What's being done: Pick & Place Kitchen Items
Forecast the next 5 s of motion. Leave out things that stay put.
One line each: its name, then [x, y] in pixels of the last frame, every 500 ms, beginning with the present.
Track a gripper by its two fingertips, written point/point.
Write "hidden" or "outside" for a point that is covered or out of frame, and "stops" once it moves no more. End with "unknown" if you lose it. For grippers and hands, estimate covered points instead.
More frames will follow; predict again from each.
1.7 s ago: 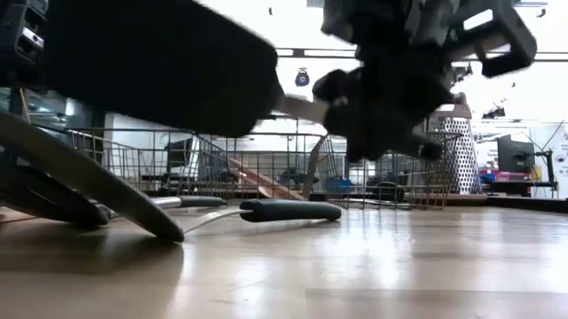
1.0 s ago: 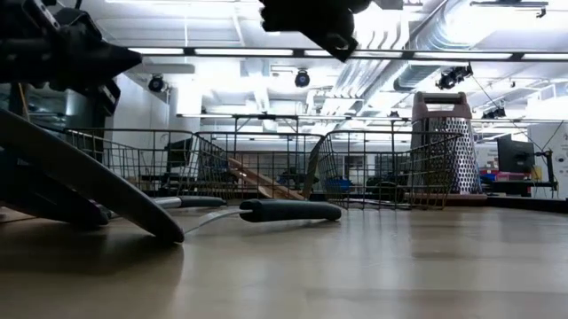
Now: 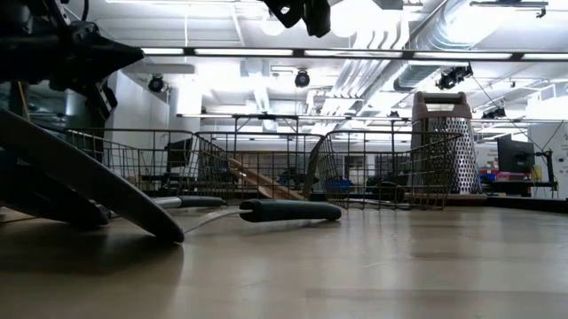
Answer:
black spatula with metal neck: [277, 2] hidden hidden hidden hidden hidden hidden hidden hidden hidden [218, 3]
robot's left gripper: [142, 58]/[141, 57] [154, 41]/[145, 13] outside outside outside outside outside outside outside outside outside
robot's right gripper: outside outside outside outside outside outside outside outside outside outside/[227, 6] outside/[253, 18]

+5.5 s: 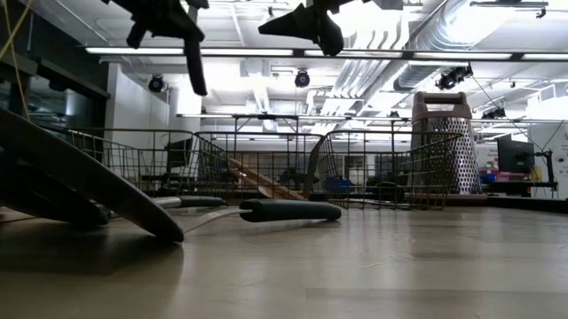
black spatula with metal neck: [192, 25] [173, 51] [166, 69] [164, 89] [163, 112] [161, 131] [160, 149] [159, 164] stops
robot's left gripper: [202, 35]/[202, 35] [182, 58]/[182, 58] [178, 82]/[178, 82] [173, 105]/[173, 105] [173, 132]/[173, 132] [170, 153]/[170, 153] [166, 171]/[166, 171] [164, 175]/[165, 175] [161, 176]/[171, 173] [161, 149]/[174, 145] [161, 112]/[173, 108]
robot's right gripper: outside/[260, 27] outside/[261, 29] [251, 4]/[262, 32] [251, 6]/[262, 34] [255, 16]/[267, 43] [258, 32]/[270, 56] [259, 39]/[272, 61] [260, 42]/[273, 63] [261, 43]/[274, 64] stops

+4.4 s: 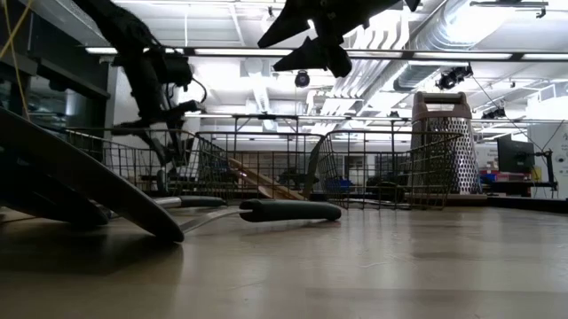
robot's left gripper: [164, 154]/[178, 150] [160, 121]/[173, 118] [157, 88]/[169, 83] [160, 76]/[171, 69] [149, 73]/[160, 67] [98, 99]/[106, 96] [49, 142]/[51, 138] [34, 160]/[34, 157] [28, 173]/[18, 171] [20, 191]/[7, 192] [27, 191]/[16, 193]

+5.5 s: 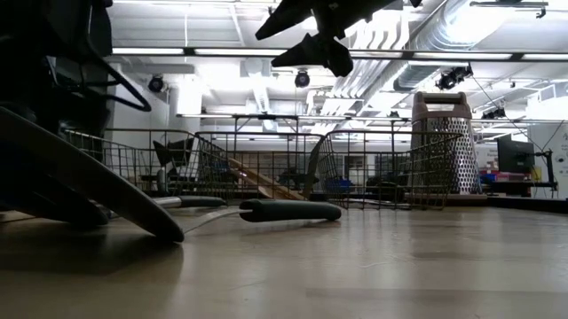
metal table knife: hidden hidden hidden hidden hidden hidden hidden [135, 71] [185, 39] [235, 8] hidden
robot's left gripper: [22, 198]/[11, 201] [28, 201]/[18, 204] [24, 208]/[14, 213] [18, 211]/[15, 212] [18, 209]/[15, 210] [17, 199]/[14, 200] [51, 162]/[49, 162] [134, 88]/[133, 87] [209, 23]/[209, 21] [254, 1]/outside outside
robot's right gripper: [260, 37]/[273, 61] [260, 37]/[273, 61] [260, 37]/[273, 61] [260, 37]/[273, 62] [260, 37]/[273, 61] [260, 37]/[273, 61] [260, 37]/[273, 61] [316, 55]/[327, 79] [333, 26]/[338, 52] outside/[310, 11] outside

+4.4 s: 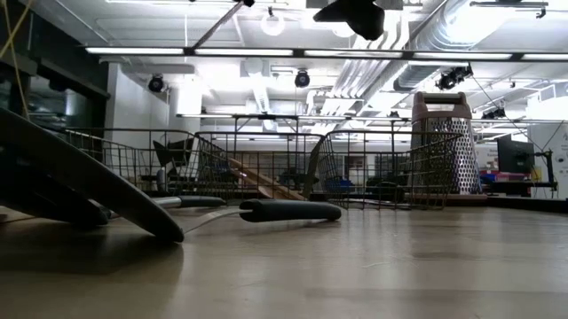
metal table knife: [235, 8] hidden hidden hidden hidden hidden hidden hidden hidden hidden [344, 42]
robot's left gripper: [249, 4]/[250, 1] outside outside outside outside outside outside outside outside outside outside
robot's right gripper: outside/[314, 17] outside outside outside outside outside outside outside outside outside [333, 37]/[334, 39]

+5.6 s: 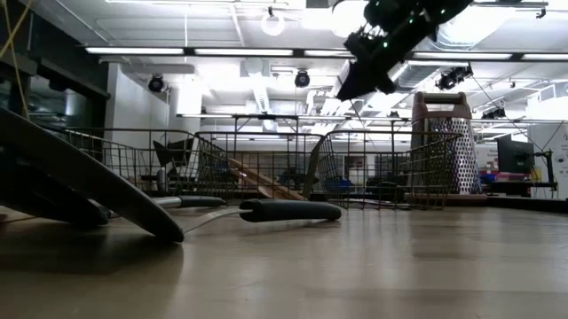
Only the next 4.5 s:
metal table knife: [352, 104] [359, 137] [365, 153] [367, 156] [374, 171] [377, 185] [375, 192] [375, 202] stops
robot's left gripper: outside outside outside outside outside outside outside outside [259, 8]/[265, 0] [241, 27]/[248, 21]
robot's right gripper: [338, 98]/[340, 99] [343, 133]/[345, 134] [351, 150]/[352, 151] [352, 150]/[354, 151] [355, 166]/[357, 167] [352, 180]/[354, 180] [352, 191]/[354, 192] [347, 189]/[355, 192] [341, 157]/[353, 162] [342, 117]/[353, 126]

